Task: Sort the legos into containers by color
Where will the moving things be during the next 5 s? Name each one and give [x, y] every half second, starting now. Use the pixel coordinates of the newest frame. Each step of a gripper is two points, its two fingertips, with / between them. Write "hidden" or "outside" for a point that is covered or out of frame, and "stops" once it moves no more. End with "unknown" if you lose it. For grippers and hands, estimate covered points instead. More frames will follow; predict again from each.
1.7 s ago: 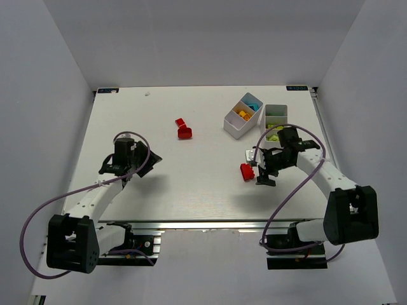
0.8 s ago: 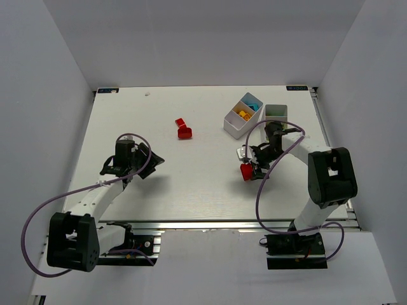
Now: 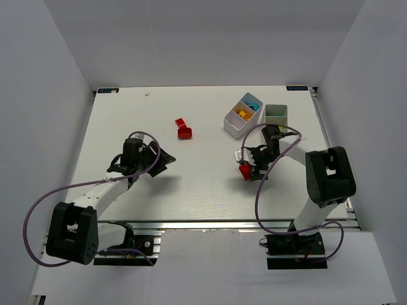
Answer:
red lobed lego: [245, 171] [245, 173] [244, 172] [225, 165] [213, 158] [214, 158] [211, 158] [205, 157] [199, 155] [194, 154] [191, 157]
small red lego brick: [249, 172] [248, 174] [248, 173] [229, 166] [216, 159] [217, 159] [215, 159] [221, 154] [231, 145] [239, 139] hidden
robot's left gripper: [167, 167]/[175, 159] [172, 167]/[180, 160] [192, 166]/[199, 160] [208, 161]/[215, 157] [211, 161]/[216, 157] [212, 160]/[216, 157] [209, 161]/[212, 158] [202, 157]/[206, 154] [198, 155]/[201, 152] [193, 159]/[196, 156] [190, 160]/[194, 157]
robot's right gripper: [250, 180]/[245, 163] [250, 181]/[243, 165] [249, 179]/[244, 166] [222, 170]/[220, 156] [214, 166]/[214, 151] [215, 166]/[215, 151] [214, 167]/[212, 151] [219, 168]/[218, 153] [227, 165]/[227, 150] [240, 135]/[236, 121] [237, 125]/[232, 112]

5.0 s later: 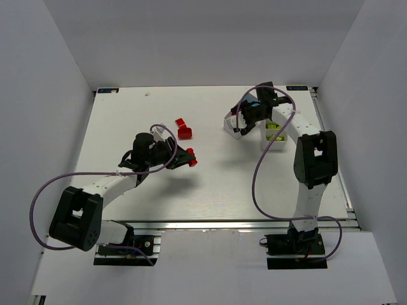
red lobed lego: [191, 157] [191, 157] [201, 146] [218, 127] [232, 117] [235, 120] stops
red rounded lego: [184, 133] [184, 133] hidden hidden hidden hidden [184, 133] [184, 133] [184, 133] [187, 132] [195, 132]
robot's left gripper: [190, 160]/[194, 157] [190, 160]/[194, 157] [192, 156]/[196, 153] [221, 128]/[224, 124] [230, 121]/[234, 117] [234, 122]/[240, 115] [231, 121]/[236, 116] [183, 136]/[197, 126] [177, 137]/[187, 123] [181, 137]/[187, 126] [186, 140]/[190, 132]
robot's right gripper: [237, 125]/[232, 112] [239, 128]/[232, 112] [237, 128]/[232, 110] [248, 105]/[248, 105] [254, 124]/[254, 124] [257, 125]/[257, 125] [256, 127]/[259, 123] [252, 139]/[260, 125] stops

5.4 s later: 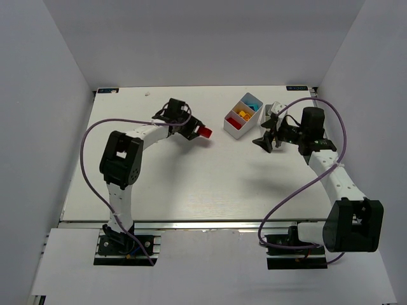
red rounded lego: [204, 132] [219, 125] [231, 119] [234, 119] [235, 119] [234, 119] [234, 119] [234, 119] hidden hidden hidden
red flat rectangular lego: hidden hidden hidden hidden hidden hidden [181, 125] [184, 132] [196, 142] [205, 145] [208, 143]
robot's left gripper: [199, 134]/[204, 126] [224, 113]/[229, 105] [226, 120]/[232, 113] [227, 119]/[236, 109] [204, 123]/[213, 115] [174, 127]/[186, 120] [176, 126]/[187, 120] [181, 128]/[187, 126] [196, 139]/[201, 140] [205, 143]/[209, 146] [205, 142]/[210, 145]
robot's right gripper: [253, 140]/[261, 125] [255, 140]/[264, 125] [256, 139]/[266, 125] [256, 140]/[266, 125] [256, 140]/[266, 125] [256, 140]/[265, 125] [256, 141]/[265, 126] [254, 142]/[263, 129] [225, 135]/[233, 131] [207, 133]/[216, 136] [204, 137]/[213, 141]

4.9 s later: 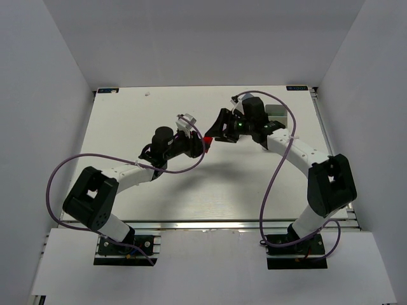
red flat rectangular lego: [207, 144] [210, 139] [218, 132] [238, 119] stops
robot's left gripper: [205, 142]/[210, 145] [205, 141]/[210, 144] [186, 133]/[203, 139] [172, 143]/[189, 146] [167, 145]/[185, 146] [167, 146]/[184, 147] [166, 147]/[183, 147] [165, 149]/[182, 150] stops
robot's right gripper: [205, 135]/[214, 139] [205, 139]/[207, 140] [225, 120]/[228, 121] [240, 110]/[243, 110] [240, 111]/[243, 112] [241, 113]/[244, 115] [240, 114]/[243, 115] [239, 115]/[242, 116] [237, 115]/[240, 116] [239, 111]/[242, 112] [242, 111]/[245, 112]

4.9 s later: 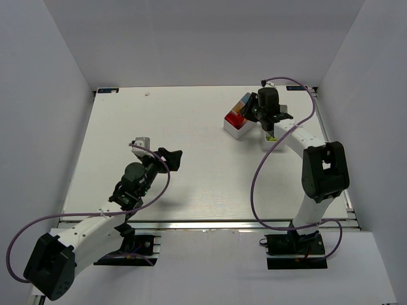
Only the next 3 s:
robot's left gripper: [163, 150]/[180, 150] [163, 150]/[180, 150] [162, 151]/[179, 150] [162, 152]/[179, 152] [161, 152]/[178, 151] [161, 153]/[178, 152] [159, 139]/[178, 138]
robot's right gripper: [241, 111]/[244, 112] [242, 112]/[245, 113] [242, 113]/[245, 114] [242, 113]/[246, 114] [241, 113]/[249, 116] [231, 118]/[244, 116] [245, 115]/[261, 104]

